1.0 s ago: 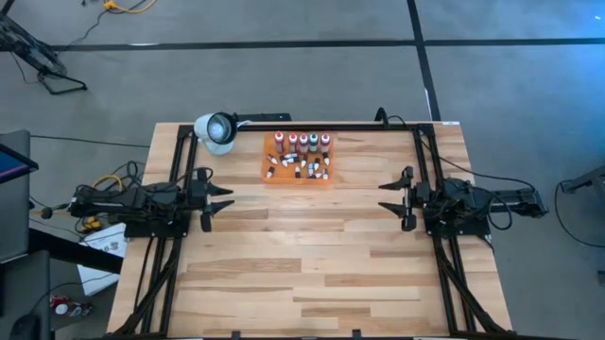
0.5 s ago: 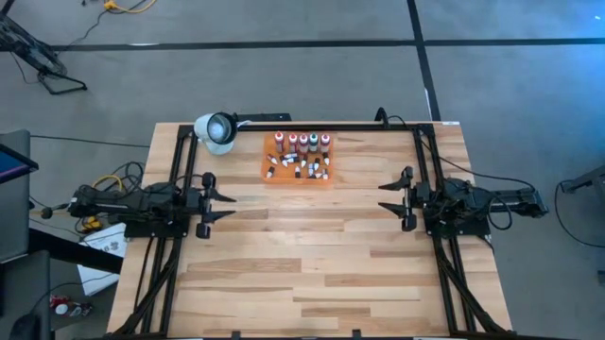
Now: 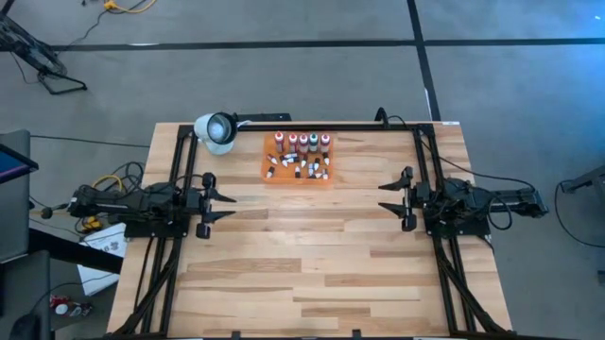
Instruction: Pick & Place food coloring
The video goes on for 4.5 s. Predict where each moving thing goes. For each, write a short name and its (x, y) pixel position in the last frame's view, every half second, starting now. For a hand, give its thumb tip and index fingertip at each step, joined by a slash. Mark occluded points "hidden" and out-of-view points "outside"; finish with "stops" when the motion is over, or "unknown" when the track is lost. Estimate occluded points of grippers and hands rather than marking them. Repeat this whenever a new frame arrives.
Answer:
human hand: outside outside outside outside outside (2, 338)/(18, 318) (5, 334)/(22, 319) (8, 329)/(28, 319) stops

